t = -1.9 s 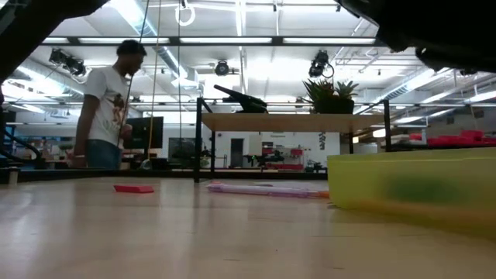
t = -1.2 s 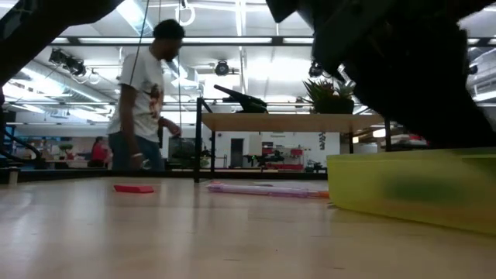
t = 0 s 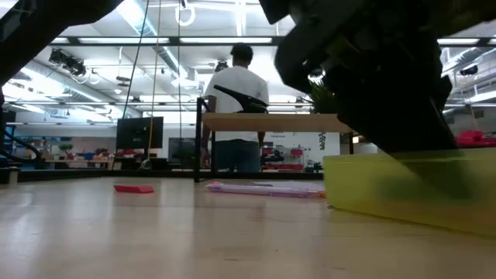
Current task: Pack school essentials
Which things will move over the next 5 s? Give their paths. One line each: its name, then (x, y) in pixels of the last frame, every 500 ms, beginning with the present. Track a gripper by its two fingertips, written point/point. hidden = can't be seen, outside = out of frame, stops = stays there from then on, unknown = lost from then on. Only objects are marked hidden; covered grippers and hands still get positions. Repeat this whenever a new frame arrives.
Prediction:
robot's left gripper: (470, 196)/(469, 197) (477, 200)/(476, 207) (477, 180)/(482, 189) (479, 164)/(483, 167) (431, 130)/(435, 127) (347, 114)/(346, 112) (257, 126)/(255, 126) (236, 174)/(230, 176) (239, 178)/(229, 180) (230, 198)/(226, 200) (231, 199)/(229, 200)

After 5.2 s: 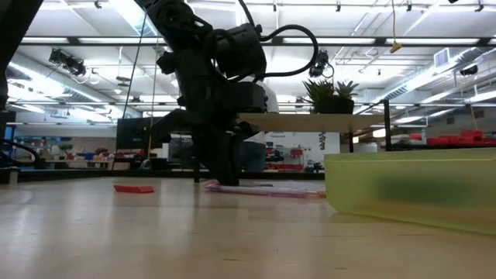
orange pencil with eraser cap: (270, 189) (280, 176) (293, 163) (329, 122) (363, 51) (402, 18) (432, 58) (431, 109) (424, 170) (422, 201) (421, 201)
robot's left gripper: (233, 199)/(232, 199) (243, 188)/(242, 188) (259, 163)/(259, 163) (280, 135)/(279, 135) (352, 63)/(351, 62) outside (480, 56)/(480, 55) (426, 109)/(426, 109) (412, 149)/(409, 150) (408, 101)/(403, 96) (365, 60)/(364, 57)

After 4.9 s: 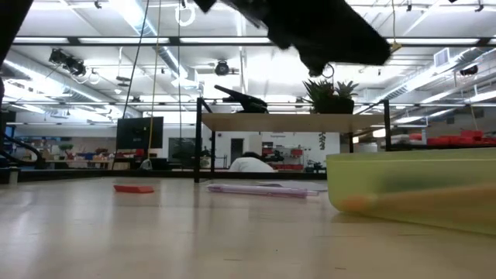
translucent yellow pencil case: (416, 188) (416, 188) (416, 188) (416, 188) (416, 188) (416, 188) (416, 188) (416, 188) (418, 185) (420, 179) (422, 187)
small dark green item: (423, 188) (423, 188) (423, 188) (423, 188) (423, 188) (423, 188) (423, 188) (423, 188) (425, 185) (428, 179) (432, 186)
robot's left gripper: (387, 65)/(386, 59) (280, 83)/(280, 83) (236, 59)/(236, 59) (194, 57)/(193, 56) (181, 53)/(180, 52) (180, 54)/(179, 54) stops
robot's right gripper: outside outside outside/(452, 7) outside/(494, 30) outside outside outside outside outside outside outside

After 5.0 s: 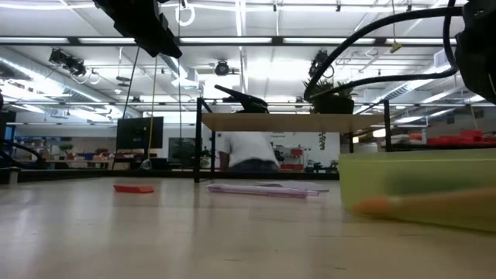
orange pencil with eraser cap: (426, 201) (429, 201) (431, 199) (433, 178) (433, 151) (408, 139) (414, 151) (415, 185) (413, 202) stops
small dark green item: (432, 186) (435, 186) (437, 187) (436, 187) (432, 187) (413, 187) stops
robot's left gripper: (180, 56)/(180, 56) (180, 56)/(180, 56) (180, 56)/(179, 55) (180, 56)/(179, 55) (180, 56)/(180, 55) (180, 56)/(180, 56) (180, 56)/(179, 55) (181, 57)/(179, 55) (187, 79)/(186, 78) (201, 116)/(200, 114) (249, 139)/(248, 136)
robot's right gripper: outside outside outside outside outside outside outside outside outside (400, 79)/(403, 90) (402, 42)/(405, 55)

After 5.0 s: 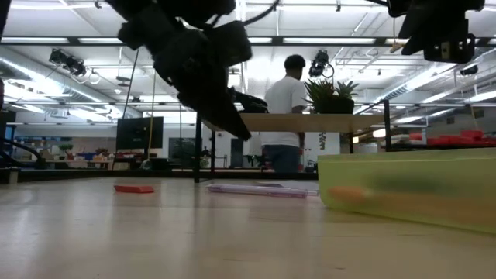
light purple pen: (258, 191) (258, 191) (255, 191) (253, 165) (336, 69) (389, 94) (430, 153) (437, 180) (435, 198) (434, 208) (434, 208)
robot's left gripper: (249, 139)/(248, 136) (269, 190)/(262, 195) (257, 197)/(254, 198) (255, 171)/(254, 171) (326, 81)/(325, 79) (486, 5)/outside (494, 97)/outside (393, 82)/(393, 76) (294, 70)/(293, 69) (231, 59)/(229, 58) (175, 57)/(174, 56)
robot's right gripper: (402, 42)/(405, 55) (403, 43)/(406, 56) (403, 42)/(405, 55) (401, 28)/(403, 41) (392, 26)/(394, 37) (399, 34)/(402, 43) (398, 33)/(401, 43) (399, 44)/(402, 53) (399, 83)/(403, 89) (373, 130)/(378, 136) (369, 163)/(374, 165)

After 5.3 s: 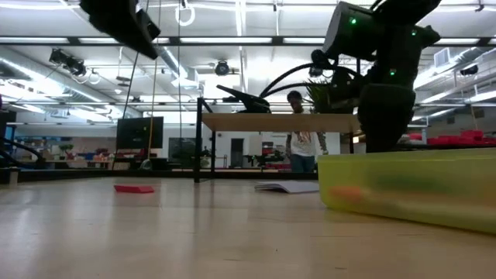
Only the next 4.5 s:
green-handled scissors: hidden hidden hidden hidden hidden (335, 33) hidden (422, 5) (432, 53) (443, 114)
small dark green item: (413, 187) (419, 187) (425, 187) (427, 187) (430, 187) stops
robot's left gripper: (157, 58)/(156, 57) (147, 57)/(146, 56) (153, 42)/(152, 41) (151, 41)/(150, 40) (151, 41)/(150, 40) (157, 40)/(156, 39) stops
robot's right gripper: (368, 171)/(369, 172) (370, 188)/(369, 186) (368, 190)/(367, 190) (349, 176)/(349, 177) (308, 105)/(309, 107) (359, 79)/(363, 83) outside outside outside outside

